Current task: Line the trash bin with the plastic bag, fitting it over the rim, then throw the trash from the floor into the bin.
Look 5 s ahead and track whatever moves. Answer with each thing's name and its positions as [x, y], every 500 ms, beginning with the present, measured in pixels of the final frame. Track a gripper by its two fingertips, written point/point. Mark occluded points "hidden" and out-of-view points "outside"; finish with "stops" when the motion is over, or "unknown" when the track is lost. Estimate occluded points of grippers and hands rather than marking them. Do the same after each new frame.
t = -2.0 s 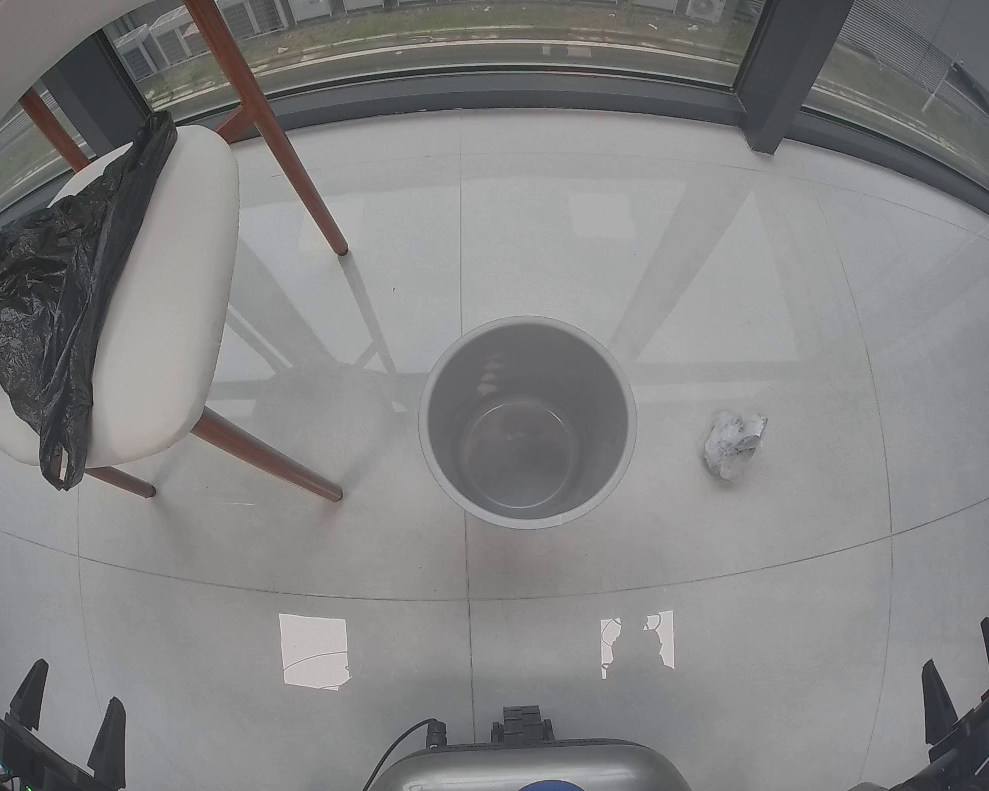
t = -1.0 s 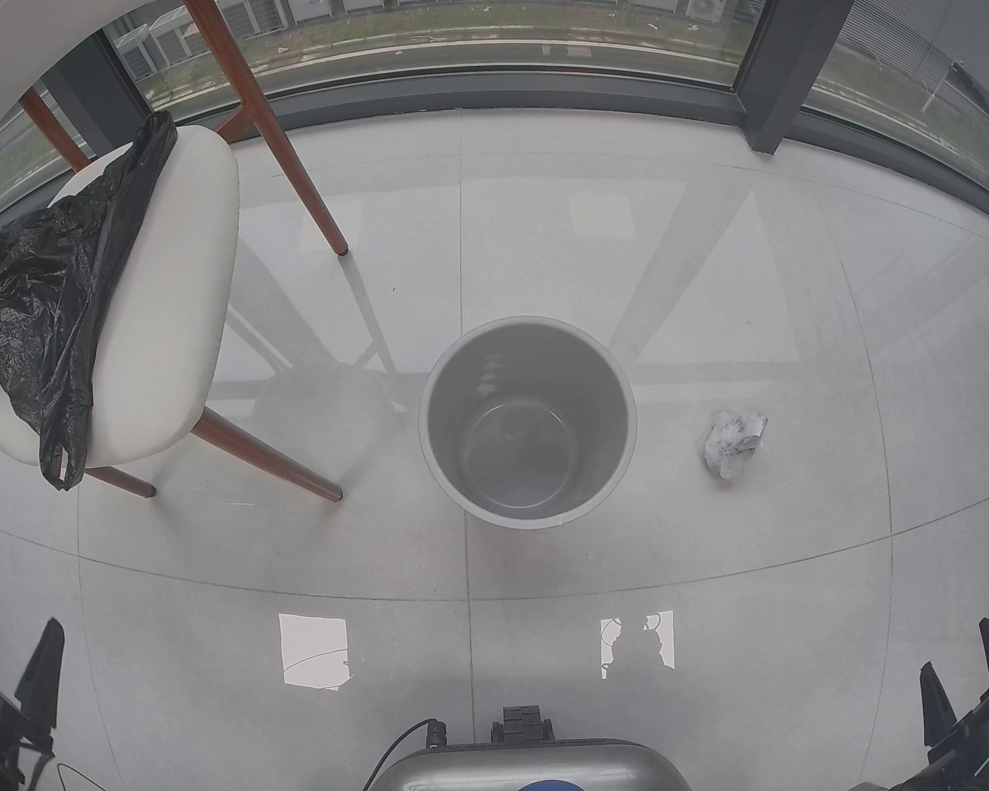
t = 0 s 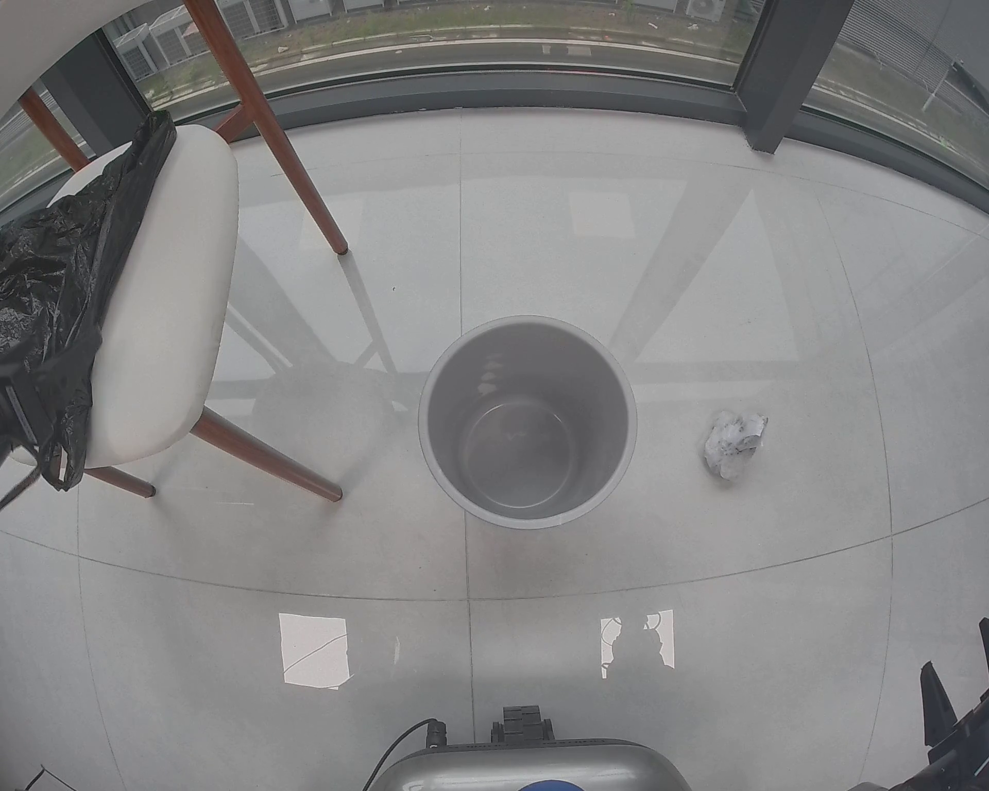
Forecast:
robot's left gripper: [27, 345]/[92, 332] [31, 269]/[91, 231] [38, 258]/[99, 214] [62, 254]/[124, 213] [73, 265]/[134, 227] [87, 272]/[135, 243] [109, 245]/[112, 243] [107, 241]/[110, 240] [86, 236]/[122, 210] [79, 257]/[139, 217] [107, 247]/[111, 245]

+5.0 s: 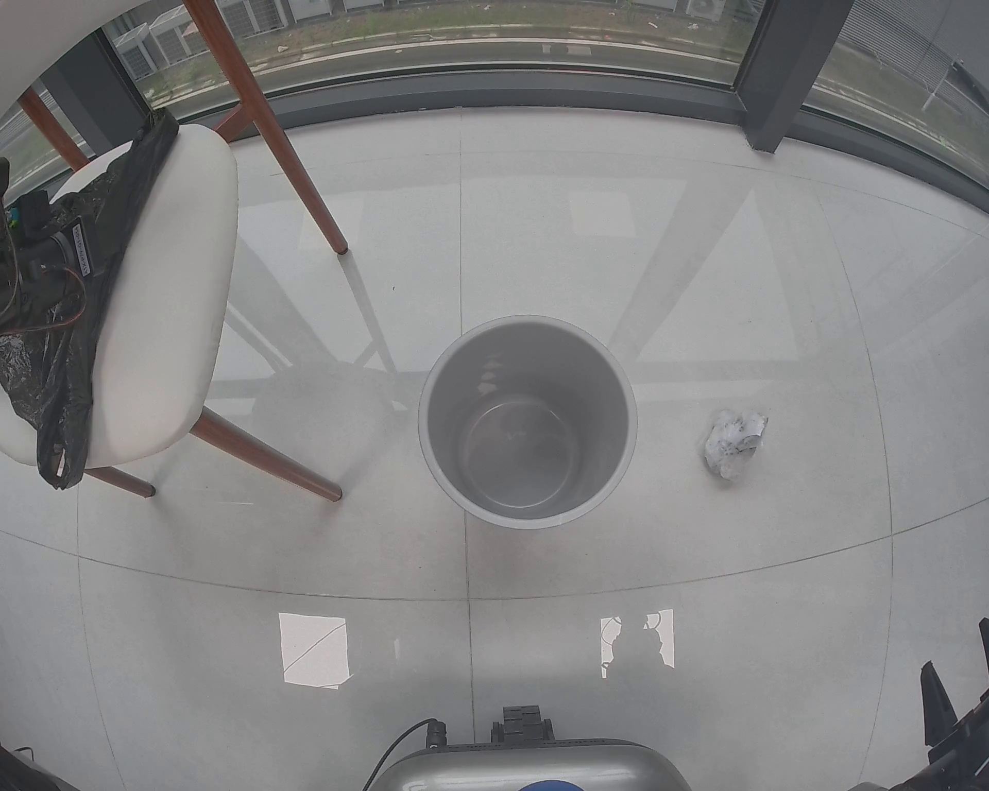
black plastic bag: [66, 294] [59, 301] [147, 368] [354, 346] [473, 348] [534, 367] [594, 386] [593, 430] [532, 477] [518, 465] [518, 438]
robot's left gripper: [107, 247]/[111, 245] [105, 236]/[108, 233] [219, 289]/[223, 286] [451, 229]/[457, 226] [604, 266]/[611, 263] [649, 286]/[655, 283] [693, 277]/[700, 273] [705, 309]/[712, 305] [617, 445]/[625, 441] [542, 446]/[550, 442] [551, 376]/[558, 372]

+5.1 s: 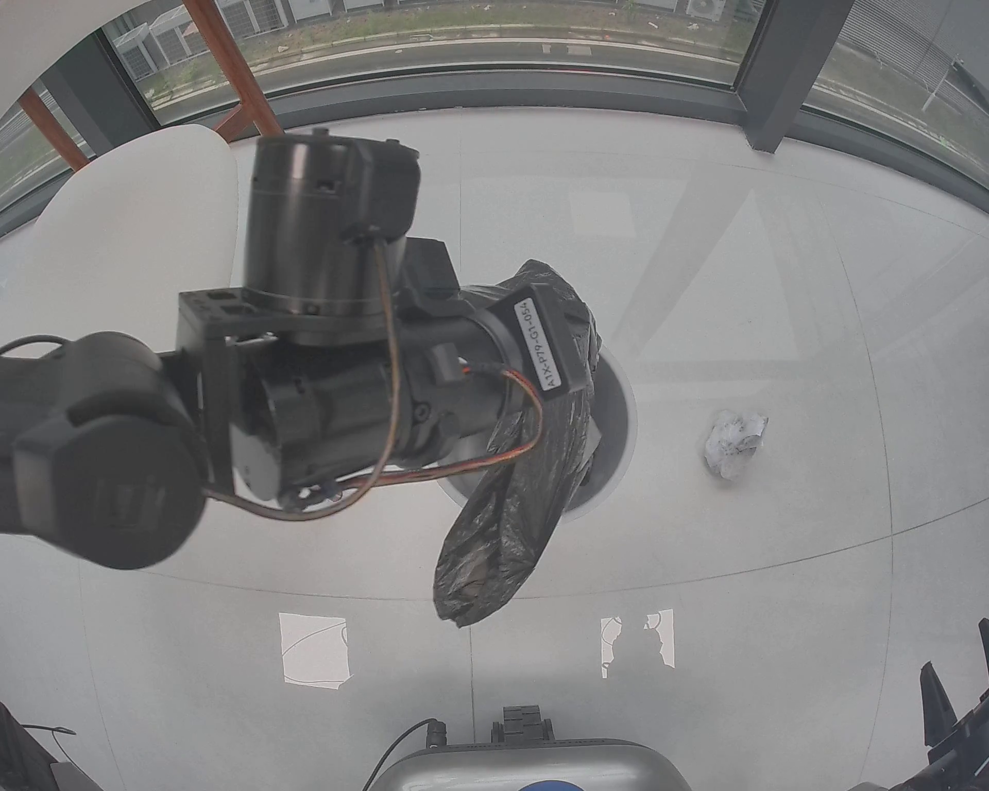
black plastic bag: [518, 433] [512, 432] [507, 430] [506, 427] [501, 425] [495, 424] [498, 425] [500, 427] [506, 427] [514, 426] [521, 425]
robot's left gripper: [558, 353]/[565, 350] [544, 375]/[550, 374] [542, 355]/[548, 354] [532, 347]/[538, 346] [523, 344]/[529, 343] [517, 348]/[523, 346] [520, 343]/[525, 342] stops
robot's right gripper: [928, 667]/[980, 627] [927, 668]/[980, 627] outside [901, 504]/[932, 483] [686, 531]/[751, 497] [601, 464]/[678, 436] [530, 494]/[619, 463] [492, 437]/[585, 417] [502, 413]/[593, 399] [514, 407]/[603, 393] [541, 401]/[630, 383]

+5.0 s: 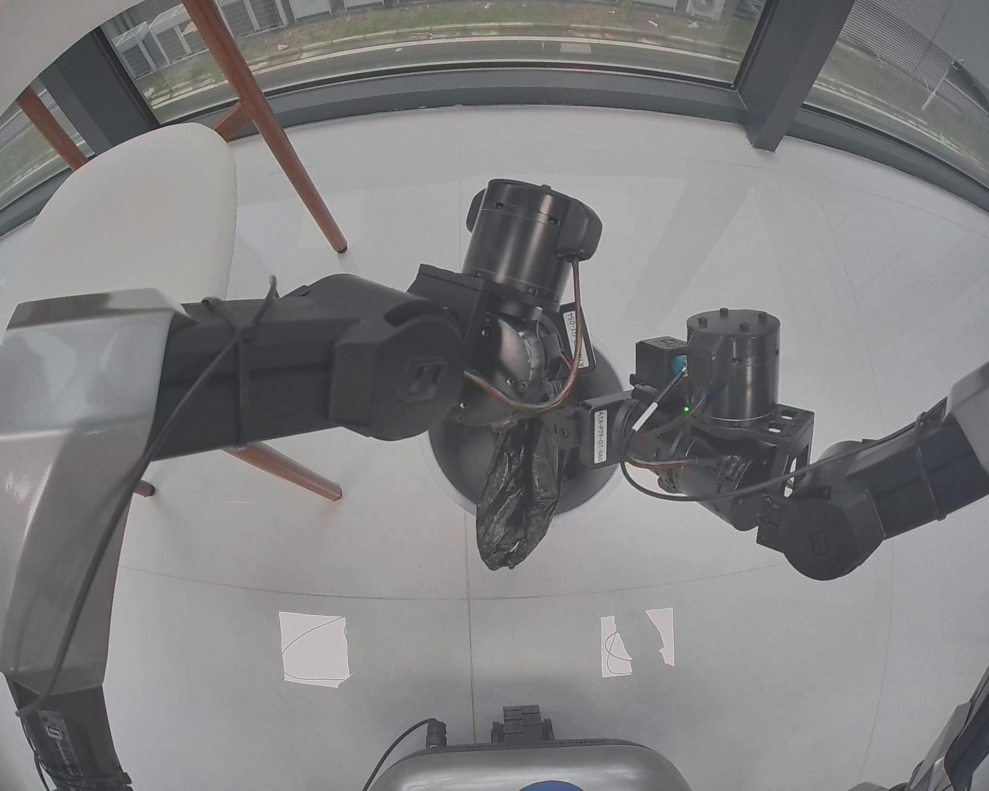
black plastic bag: [521, 425] [535, 420] [550, 415] [564, 409] [564, 401] [564, 393] [564, 386] [566, 385] [566, 385] [569, 378] [571, 373]
robot's left gripper: [525, 345]/[531, 344] [533, 346]/[539, 345] [544, 351]/[550, 349] [544, 350]/[550, 349] [536, 342]/[541, 340] [507, 320]/[565, 296] [434, 281]/[530, 223] [353, 380]/[448, 299] [336, 385]/[391, 265] [464, 476]/[554, 399] [462, 450]/[542, 384]
robot's right gripper: [541, 401]/[630, 383] [557, 393]/[643, 372] [552, 390]/[636, 367] [585, 374]/[601, 369] [578, 368]/[582, 367] [592, 341]/[596, 341] [616, 327]/[619, 326] [620, 325]/[624, 324] [619, 325]/[623, 325] [624, 320]/[627, 320] [626, 308]/[630, 308]

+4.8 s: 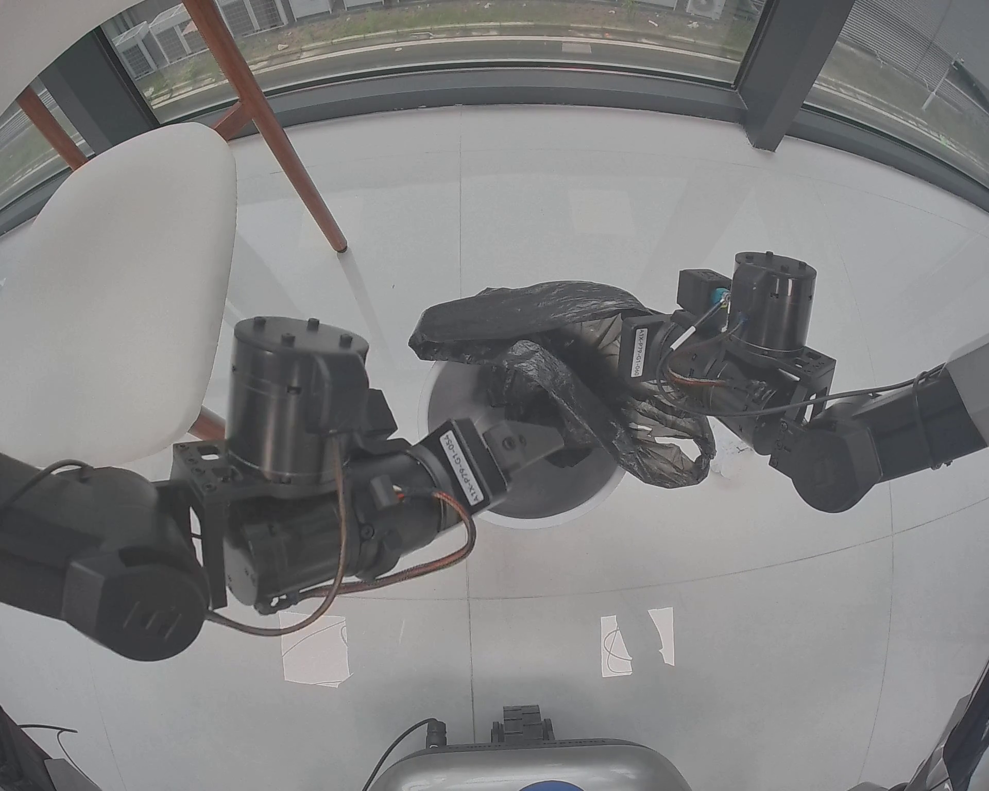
black plastic bag: [570, 374] [572, 371] [572, 371] [571, 378] [567, 362] [560, 333] [558, 340] [554, 356] [541, 358] [539, 332] [536, 341]
robot's left gripper: [460, 496]/[551, 437] [482, 428]/[557, 363] [496, 405]/[563, 339] [527, 370]/[537, 361] [500, 385]/[504, 382] [468, 316]/[471, 313] [454, 309]/[457, 306] [447, 378]/[450, 375] [403, 406]/[406, 404] [405, 335]/[408, 332] [392, 366]/[395, 364]
robot's right gripper: [626, 312]/[629, 311] [626, 307]/[630, 307] [626, 306]/[629, 306] [627, 305]/[631, 305] [637, 288]/[640, 288] [644, 250]/[648, 250] [649, 263]/[652, 263] [663, 296]/[666, 296] [649, 330]/[651, 330] [665, 294]/[668, 294] [671, 304]/[674, 304]

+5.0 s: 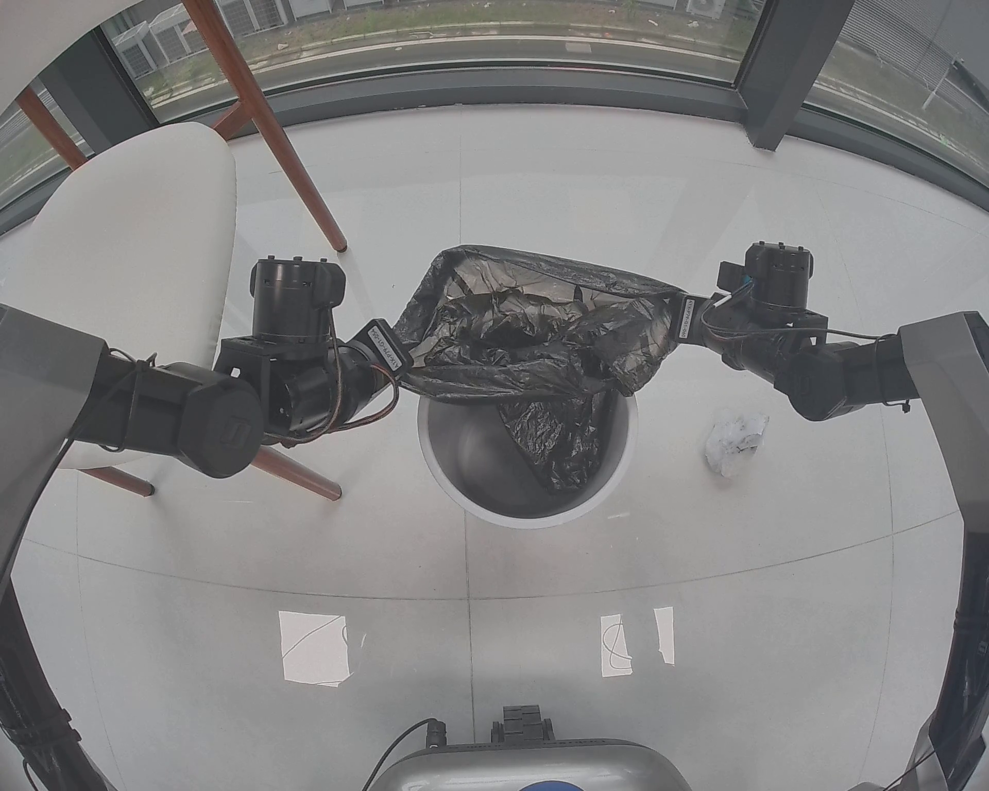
black plastic bag: [536, 341] [532, 363] [534, 402] [533, 412] [533, 413] [534, 422] [529, 423] [526, 419] stops
robot's left gripper: [392, 366]/[395, 364] [397, 390]/[400, 388] [398, 468]/[401, 466] [392, 472]/[396, 470] [401, 458]/[404, 456] [408, 468]/[412, 466] [398, 472]/[408, 465] [367, 418]/[431, 364] [334, 430]/[394, 378] [339, 428]/[399, 377] [341, 402]/[402, 347]
robot's right gripper: [671, 304]/[674, 304] [658, 334]/[661, 335] [661, 381]/[664, 381] [653, 392]/[656, 392] [660, 377]/[663, 377] [635, 370]/[696, 371] [643, 355]/[709, 358] [592, 340]/[662, 347] [538, 319]/[607, 336] [508, 329]/[579, 343] [495, 342]/[566, 356]

